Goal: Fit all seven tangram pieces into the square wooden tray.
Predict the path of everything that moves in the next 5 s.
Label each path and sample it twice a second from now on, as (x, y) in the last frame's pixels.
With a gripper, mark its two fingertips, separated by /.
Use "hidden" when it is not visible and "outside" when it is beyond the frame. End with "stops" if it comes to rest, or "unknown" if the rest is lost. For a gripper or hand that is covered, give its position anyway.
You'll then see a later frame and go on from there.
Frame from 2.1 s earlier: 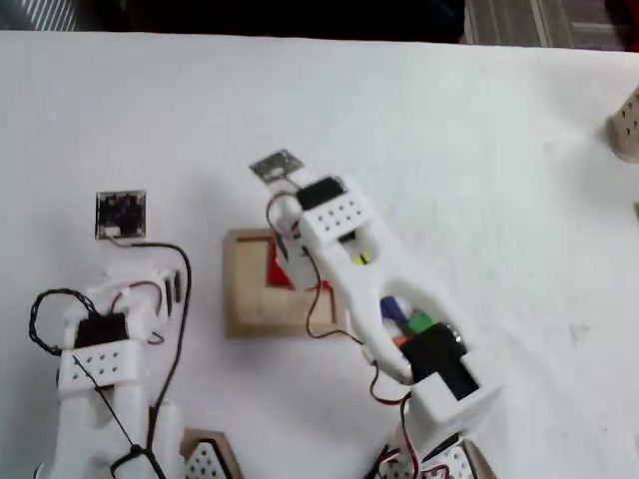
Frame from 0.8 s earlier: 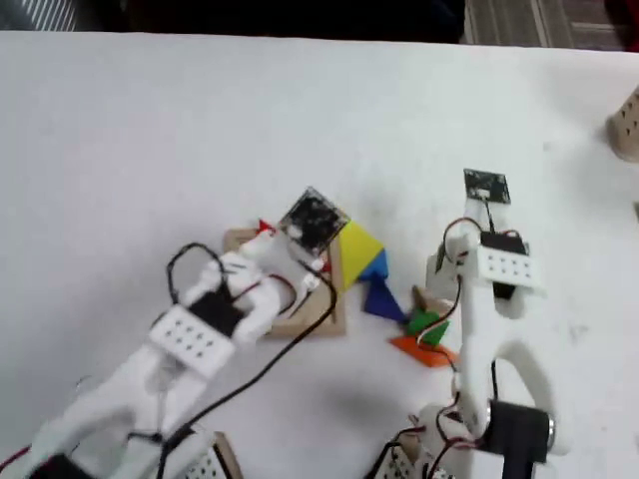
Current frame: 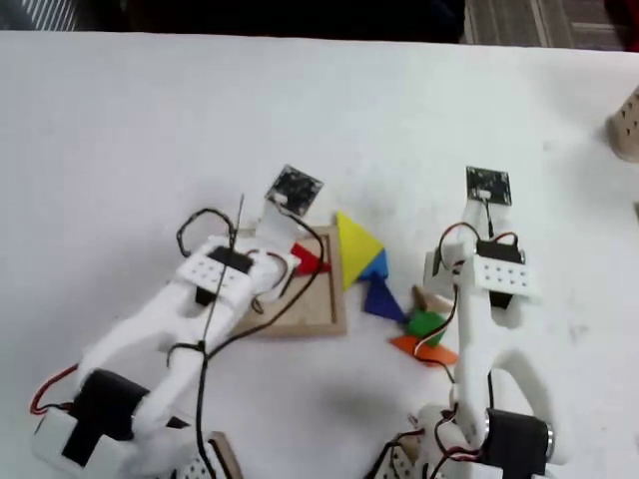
red triangle piece: (287, 255) (278, 257) (270, 259) (267, 259) (267, 259) (267, 259) (266, 255) stops
left gripper: (267, 243)/(278, 251) (262, 242)/(273, 249) (258, 240)/(269, 247) (251, 243)/(262, 250) (257, 255)/(268, 262) (269, 259)/(280, 267) (284, 246)/(295, 254) (266, 227)/(278, 234) (224, 220)/(238, 223) (210, 219)/(224, 221) (216, 219)/(230, 221)

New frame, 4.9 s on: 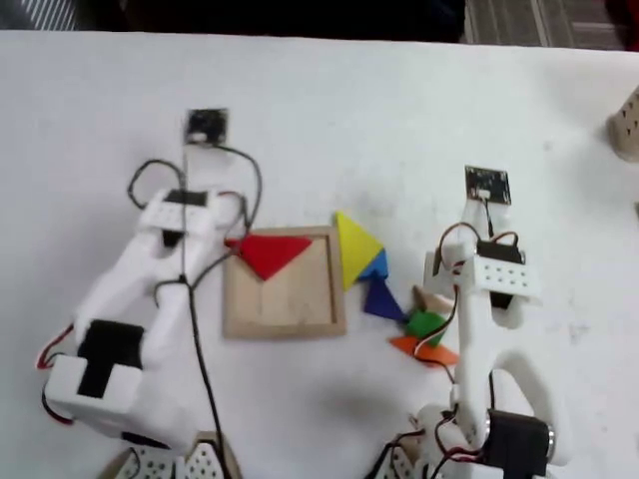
red triangle piece: (268, 251) (270, 258) (272, 262) (274, 257) (280, 252) stops
left gripper: (210, 216)/(224, 218) (231, 233)/(245, 236) (219, 235)/(233, 238) (220, 238)/(234, 241) (240, 241)/(254, 244) (254, 235)/(268, 239) (282, 238)/(295, 244) (277, 240)/(290, 245) (262, 235)/(276, 239) (232, 218)/(246, 221) (236, 233)/(250, 237)
right gripper: (457, 265)/(477, 266) (457, 265)/(477, 266) (457, 265)/(477, 266) (457, 265)/(477, 266) (457, 265)/(477, 266) (457, 265)/(477, 266) (457, 265)/(477, 266) (457, 265)/(477, 266) (457, 262)/(477, 263) (457, 252)/(477, 253) (424, 231)/(445, 232)

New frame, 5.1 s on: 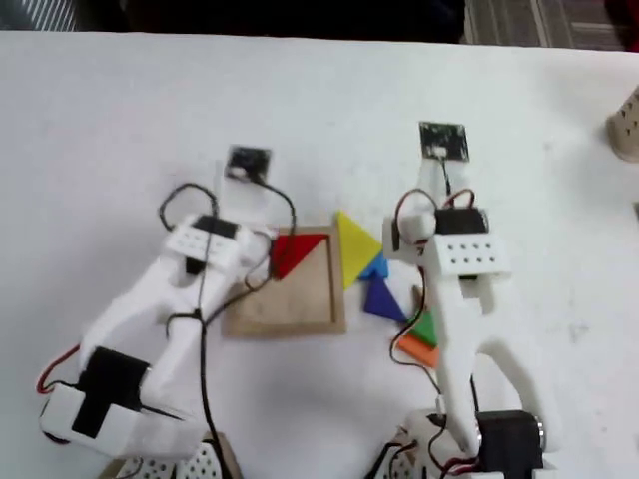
red triangle piece: (284, 250) (280, 250) (264, 251) (252, 251) stops
square wooden tray: (285, 282) (280, 282) (261, 283) (247, 283) stops
left gripper: (239, 237)/(253, 242) (236, 247)/(250, 251) (216, 247)/(230, 250) (201, 245)/(215, 247) (198, 236)/(212, 237) stops
right gripper: (415, 226)/(437, 227) (419, 237)/(442, 239) (413, 240)/(436, 239) (397, 241)/(421, 238) (349, 243)/(373, 236) (335, 249)/(362, 245) (337, 246)/(364, 244) (339, 245)/(365, 241) (340, 243)/(364, 240) (341, 241)/(364, 238) (341, 236)/(363, 232)

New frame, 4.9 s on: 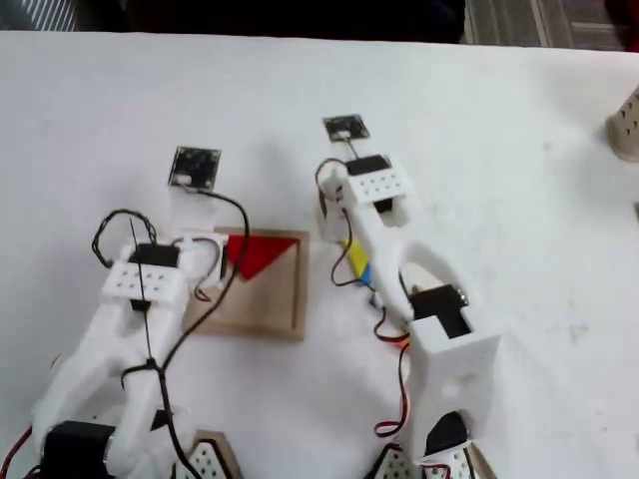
yellow triangle piece: (359, 242) (359, 240) (358, 239) (357, 238) (353, 229) (348, 220) (344, 215) (341, 215) (341, 214) (348, 217) (354, 219)
right gripper: (341, 237)/(363, 233) (341, 236)/(360, 232) (342, 236)/(359, 232) (343, 234)/(358, 231) (341, 228)/(355, 223) (339, 221)/(352, 215) (333, 220)/(346, 212) (322, 225)/(336, 217) (320, 224)/(335, 217) (328, 219)/(343, 213) (334, 214)/(349, 209)

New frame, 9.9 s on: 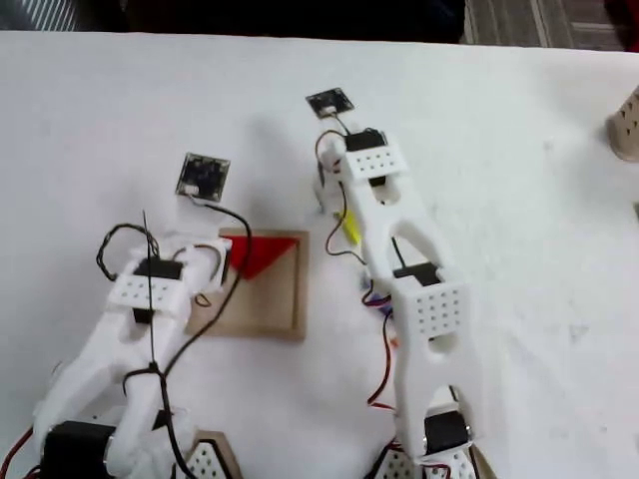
yellow triangle piece: (356, 214) (356, 214) (357, 218) (357, 222) (357, 227) (359, 237) (361, 243) stops
right gripper: (335, 212)/(355, 206) (335, 211)/(355, 204) (336, 215)/(356, 208) (336, 219)/(356, 212) (336, 218)/(356, 211) (339, 216)/(360, 209) (346, 211)/(367, 204) (355, 220)/(376, 214) (358, 242)/(380, 237) stops

